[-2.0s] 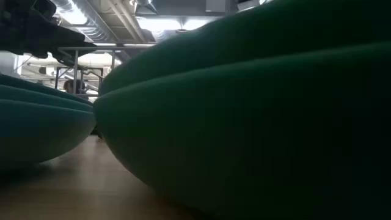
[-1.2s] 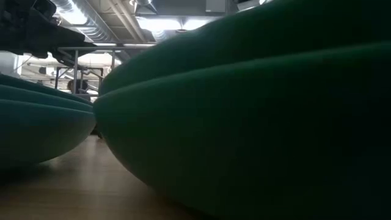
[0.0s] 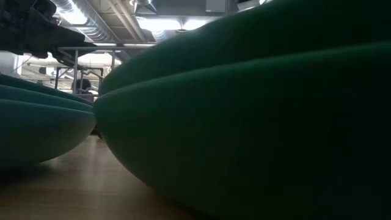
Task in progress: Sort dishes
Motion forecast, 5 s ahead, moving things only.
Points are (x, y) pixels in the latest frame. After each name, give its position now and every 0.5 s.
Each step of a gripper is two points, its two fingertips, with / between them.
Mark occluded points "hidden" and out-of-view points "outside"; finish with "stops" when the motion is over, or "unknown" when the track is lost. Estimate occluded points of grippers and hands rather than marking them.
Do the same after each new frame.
green plate: (263, 86) (263, 86) (263, 86) (263, 86) (263, 86) (263, 86) (263, 86) (263, 86) (263, 86) (263, 86) (256, 79)

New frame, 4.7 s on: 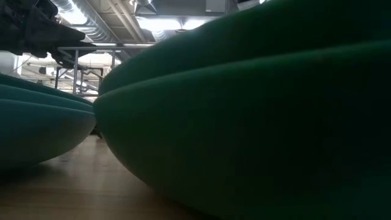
green plate: (263, 128) (258, 120) (253, 113) (260, 131) (269, 156) (267, 151) (263, 144) (254, 131) (240, 112) stops
green plate: (263, 86) (251, 75) (241, 67) (253, 89) (269, 119) (268, 110) (266, 95) (255, 84) (221, 60) (195, 48) (193, 46)
right gripper: outside outside outside outside (363, 84)/(382, 85) (354, 85)/(371, 85) (342, 82)/(357, 82) (342, 82)/(357, 82) outside outside outside

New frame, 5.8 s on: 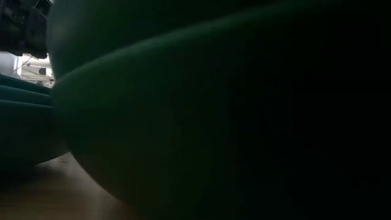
green plate: (237, 110) (225, 110) (223, 110) (220, 110) (220, 110) (220, 110) (220, 110) (220, 110) (220, 110) (220, 110) (217, 116)
green plate: (189, 43) (141, 34) (104, 24) (95, 24) (95, 24) (95, 24) (95, 22) (95, 22) (95, 21) (96, 19) (109, 18)
left gripper: (97, 48)/(74, 68) (97, 48)/(74, 68) outside outside outside outside outside outside (53, 64)/(37, 85) (57, 59)/(44, 78) (67, 49)/(55, 68)

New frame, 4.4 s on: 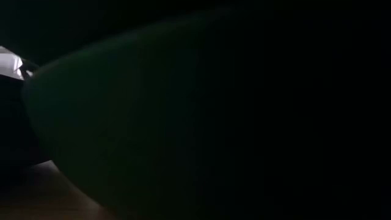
green plate: (220, 110) (220, 110) (205, 137) (195, 116) (195, 116) (195, 116) (195, 115) (195, 113) stops
green plate: (95, 20) (101, 15) (141, 28) hidden hidden hidden hidden hidden hidden hidden hidden
left gripper: (55, 61)/(42, 81) (67, 49)/(55, 68) outside outside outside outside outside outside outside outside outside

